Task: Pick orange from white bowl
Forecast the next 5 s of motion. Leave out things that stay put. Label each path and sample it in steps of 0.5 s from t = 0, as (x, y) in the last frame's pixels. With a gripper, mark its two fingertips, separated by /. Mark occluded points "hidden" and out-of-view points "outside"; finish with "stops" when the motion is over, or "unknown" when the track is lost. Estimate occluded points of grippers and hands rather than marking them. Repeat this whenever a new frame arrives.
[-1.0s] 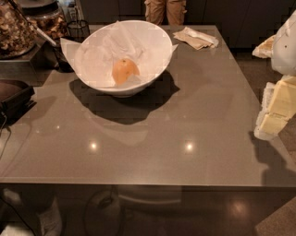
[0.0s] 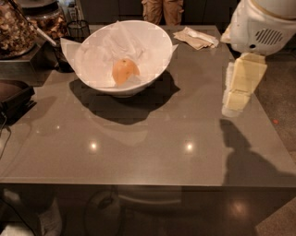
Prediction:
robot gripper: (229, 114)/(222, 40) (223, 109)/(218, 35) (204, 97)/(204, 29) (178, 82)/(182, 20) (158, 73)/(165, 15) (141, 66)/(150, 13) (124, 60)/(136, 12) (124, 67)/(136, 22) (125, 70)/(136, 29) (124, 73)/(133, 33) (124, 77)/(133, 38)

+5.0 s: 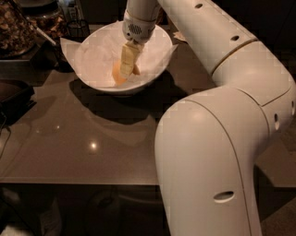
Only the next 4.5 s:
orange: (126, 72) (126, 72) (126, 72) (126, 72) (126, 72) (127, 69) (125, 62) (122, 60) stops
robot gripper: (124, 77)/(133, 38) (123, 81)/(132, 45) (122, 86)/(131, 55) (122, 86)/(130, 62) (123, 85)/(130, 63) (124, 83)/(131, 60) (124, 79)/(132, 53) (122, 78)/(131, 50) (121, 77)/(130, 47) (121, 81)/(132, 49)

